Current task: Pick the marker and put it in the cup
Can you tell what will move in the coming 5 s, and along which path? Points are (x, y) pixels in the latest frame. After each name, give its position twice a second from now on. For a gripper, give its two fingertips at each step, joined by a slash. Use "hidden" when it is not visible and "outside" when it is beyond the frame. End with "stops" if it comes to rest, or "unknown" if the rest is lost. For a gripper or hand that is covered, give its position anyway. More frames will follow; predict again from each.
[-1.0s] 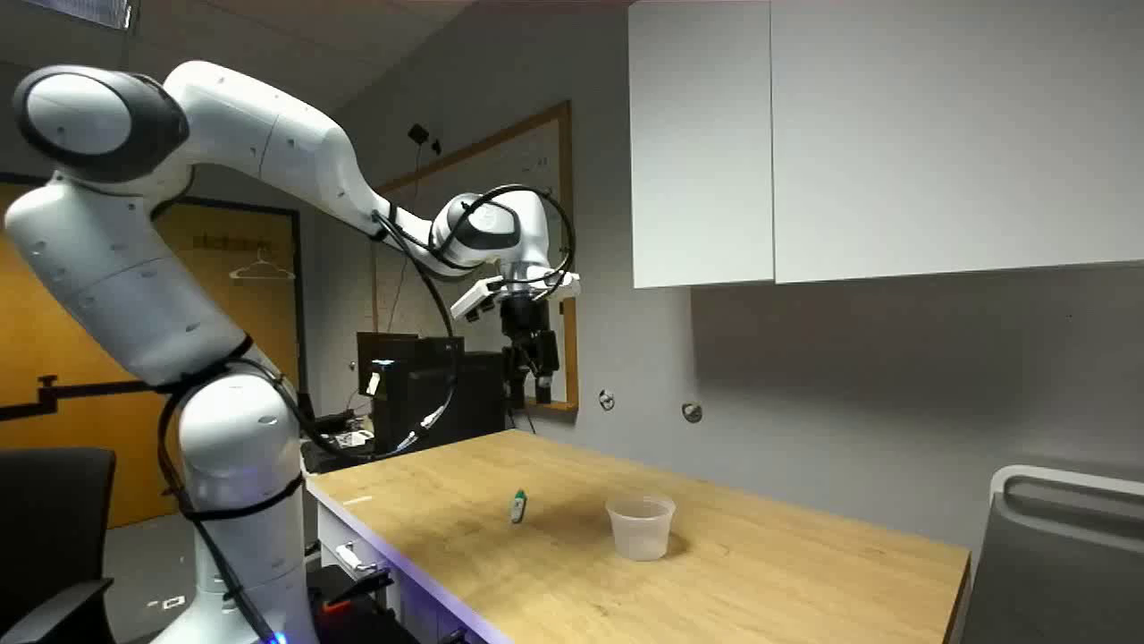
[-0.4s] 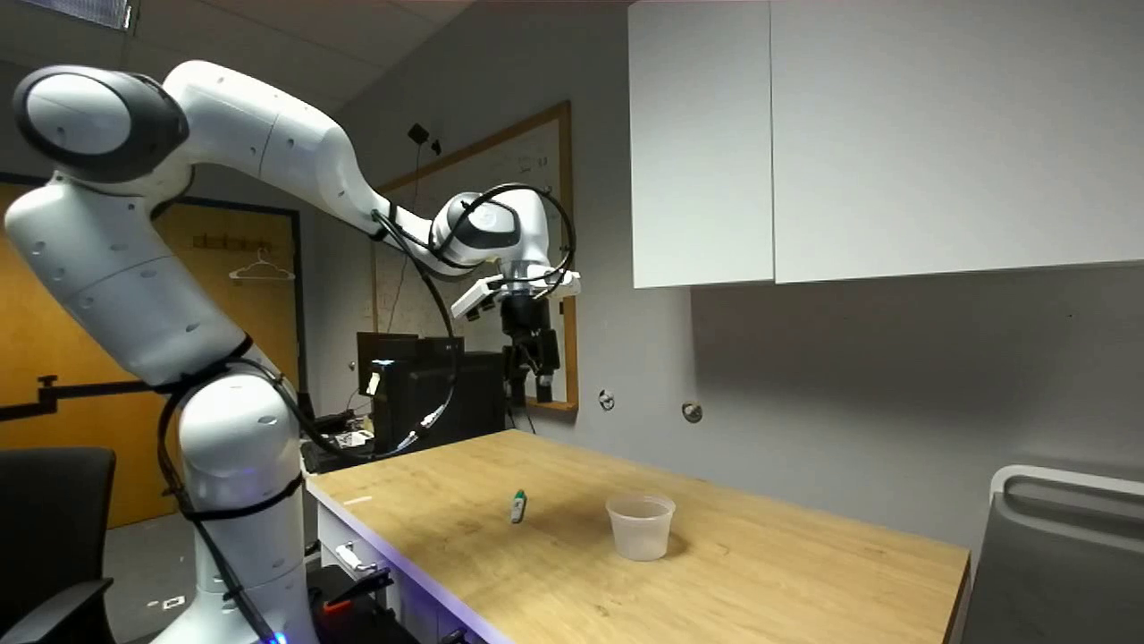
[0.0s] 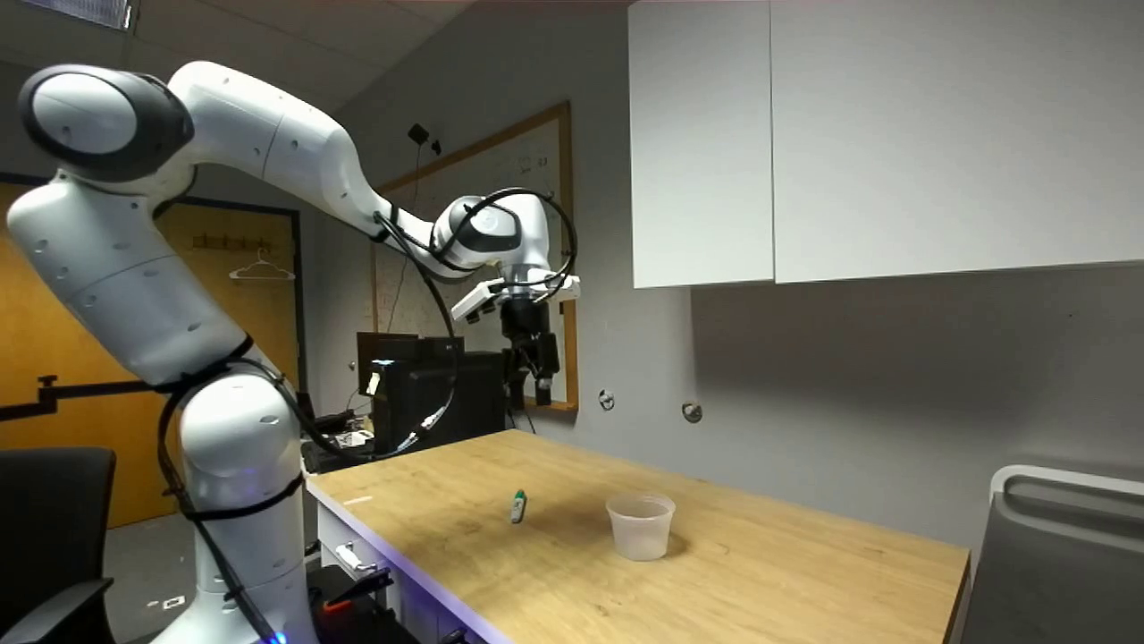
green marker: (518, 506) (518, 506) (518, 506) (518, 506) (518, 506) (518, 506) (518, 506) (519, 505) (532, 487) (545, 469) (570, 447)
gripper: (546, 406)/(520, 410) (548, 412)/(517, 418) (552, 411)/(514, 420) (557, 423)/(515, 429) (548, 453)/(506, 455) (540, 481)/(498, 480) (538, 502)/(497, 499) (535, 510)/(501, 506) (525, 507)/(515, 506) (544, 481)/(534, 481) (578, 435)/(568, 436)

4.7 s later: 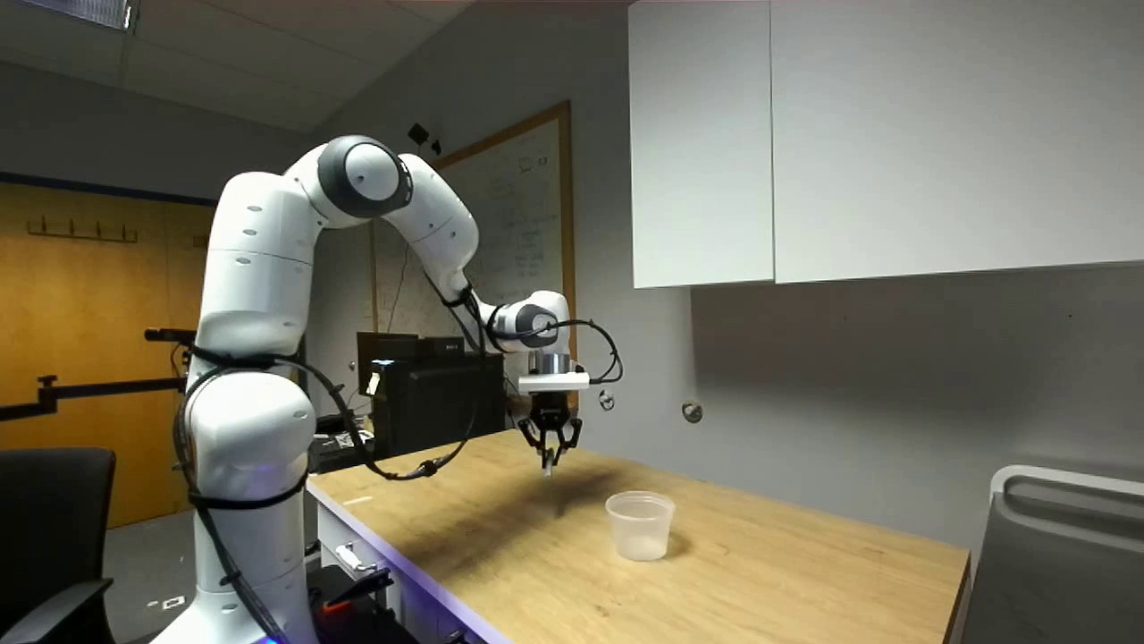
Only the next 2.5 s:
green marker: (549, 463) (580, 439) (610, 421) (624, 445) (636, 475) (650, 492)
gripper: (557, 465)/(547, 466) (589, 424)/(579, 425) (627, 416)/(618, 416) (642, 439)/(633, 437) (658, 468)/(649, 466) (669, 480)/(656, 476)

